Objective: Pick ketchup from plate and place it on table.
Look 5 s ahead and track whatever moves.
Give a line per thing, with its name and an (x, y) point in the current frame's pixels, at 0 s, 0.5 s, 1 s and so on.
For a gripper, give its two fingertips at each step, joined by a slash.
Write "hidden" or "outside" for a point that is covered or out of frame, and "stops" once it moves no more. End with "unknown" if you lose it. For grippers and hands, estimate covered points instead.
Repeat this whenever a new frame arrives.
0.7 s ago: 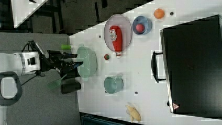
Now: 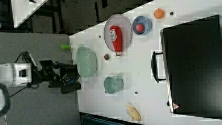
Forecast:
red ketchup bottle: (117, 40) (117, 40) (117, 40) (117, 40) (117, 40) (117, 40) (116, 39) (109, 37) (104, 41) (114, 55) (124, 69)
black robot gripper: (72, 66)/(78, 79) (88, 61)/(96, 70) (98, 55)/(107, 60) (106, 48)/(114, 50) (112, 43)/(120, 43) (115, 41)/(122, 41) (116, 39)/(123, 39) (109, 38)/(116, 38) (104, 42)/(111, 43) (113, 56)/(120, 57) (122, 70)/(130, 71)

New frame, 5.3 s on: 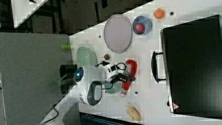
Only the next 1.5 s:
red ketchup bottle: (129, 76) (131, 76) (133, 75) (136, 74)
black robot gripper: (127, 77)/(135, 79) (114, 70)/(123, 75) (102, 63)/(111, 70) (89, 56)/(99, 66)

